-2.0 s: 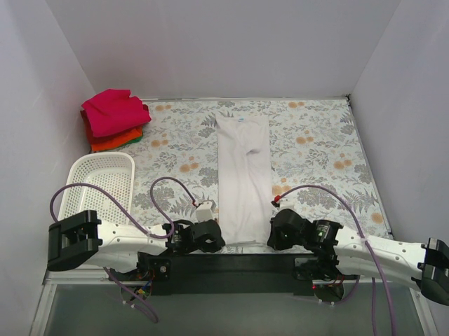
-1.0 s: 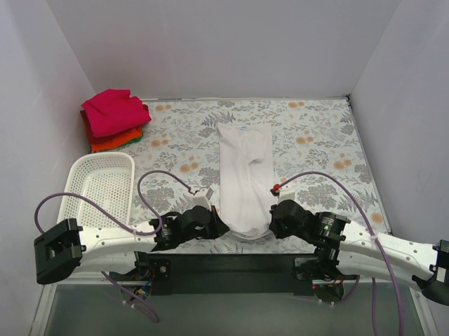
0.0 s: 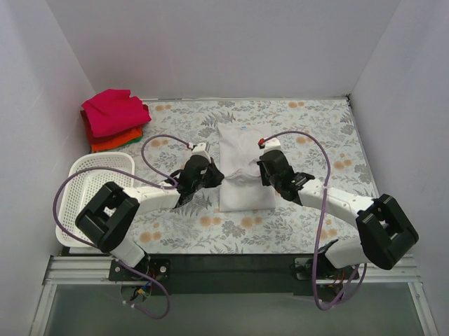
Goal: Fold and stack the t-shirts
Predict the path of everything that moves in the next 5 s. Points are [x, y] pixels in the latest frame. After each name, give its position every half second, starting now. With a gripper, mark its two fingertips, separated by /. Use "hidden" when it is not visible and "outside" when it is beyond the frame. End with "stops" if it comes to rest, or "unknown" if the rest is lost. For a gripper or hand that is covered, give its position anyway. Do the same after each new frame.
white t-shirt: [246, 169] [245, 164] [246, 161] [244, 156] [244, 157] [246, 162] [247, 167] [245, 176] [241, 186] [242, 191] [238, 194]
robot's left gripper: [222, 175]/[224, 175] [222, 165]/[223, 165] [224, 157]/[226, 157] [212, 142]/[220, 140] [226, 166]/[234, 166] [238, 183]/[246, 183] [241, 195]/[249, 196] [246, 217]/[254, 217] [242, 223]/[250, 224] [239, 227]/[247, 227] [220, 220]/[230, 221]
robot's right gripper: [264, 172]/[266, 172] [264, 167]/[266, 166] [267, 164]/[269, 163] [264, 151]/[282, 149] [255, 166]/[272, 162] [253, 170]/[269, 167] [250, 175]/[265, 170] [242, 191]/[257, 184] [234, 191]/[249, 185] [236, 176]/[253, 170] [253, 184]/[271, 179]

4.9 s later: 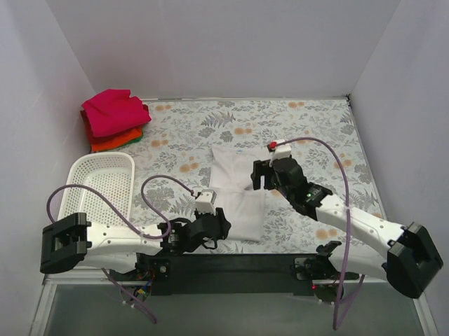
white t-shirt: [239, 194] [238, 194] [238, 194] [238, 194] [240, 197] [242, 212] [238, 216] [235, 210] [233, 199] [231, 207] [233, 208]
robot's left gripper: [220, 222]/[230, 223] [204, 221]/[215, 221] [198, 230]/[209, 229] [203, 232]/[211, 232] [209, 234]/[211, 234] [217, 252]/[219, 253] [224, 255]/[225, 256] [224, 225]/[225, 226] [227, 212]/[229, 213] [228, 225]/[230, 227] [223, 224]/[224, 225]
robot's right gripper: [251, 175]/[270, 170] [249, 220]/[265, 216] [248, 232]/[263, 230] [248, 234]/[260, 233] [258, 238]/[259, 237] [263, 254]/[264, 253] [256, 253]/[257, 251] [256, 224]/[258, 223] [256, 205]/[258, 204] [250, 215]/[251, 213] [257, 220]/[259, 219]

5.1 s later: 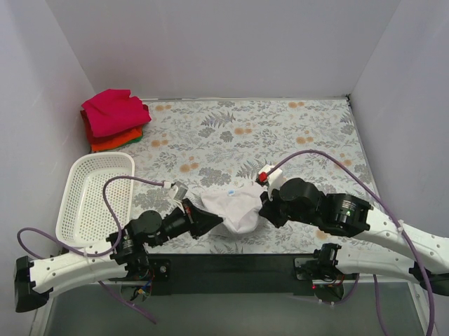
white t-shirt: [234, 208] [235, 207] [235, 205] [236, 203] [236, 201] [236, 201] [236, 201] [235, 201] [234, 199] [234, 194] [212, 169]
robot's left gripper: [222, 217]/[223, 218] [215, 207]/[217, 207] [208, 203]/[210, 203] [204, 198]/[205, 197] [195, 189]/[207, 184] [194, 210]/[207, 204] [202, 218]/[214, 212] [211, 216]/[221, 209] [219, 212]/[227, 207] [224, 205]/[226, 204] [203, 171]/[206, 171]
robot's right gripper: [258, 213]/[260, 211] [255, 191]/[257, 189] [251, 176]/[253, 175] [247, 173]/[249, 171] [245, 160]/[265, 152] [253, 185]/[272, 177] [249, 191]/[267, 184] [245, 200]/[262, 193] [240, 203]/[257, 195] [241, 203]/[258, 195] [253, 177]/[273, 171]

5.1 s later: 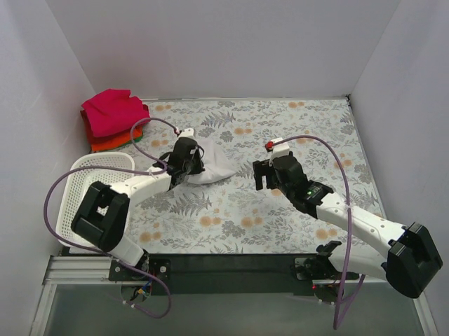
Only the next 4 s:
white t-shirt: [206, 162] [181, 127] [149, 101] [127, 93] [121, 101] [118, 104] [116, 105] [112, 105] [112, 105]
robot's left gripper: [200, 164]/[202, 164] [181, 119]/[184, 119] [144, 92]/[146, 92] [122, 93]/[125, 93] [107, 109]/[110, 109] [104, 120]/[110, 118] [87, 120]/[106, 110] [117, 127]/[138, 113] [159, 159]/[181, 151]
robot's right gripper: [255, 175]/[275, 168] [257, 181]/[277, 174] [253, 183]/[271, 175] [249, 185]/[267, 176] [250, 187]/[267, 178] [249, 188]/[267, 179] [249, 188]/[266, 179] [251, 183]/[271, 174] [269, 163]/[294, 158]

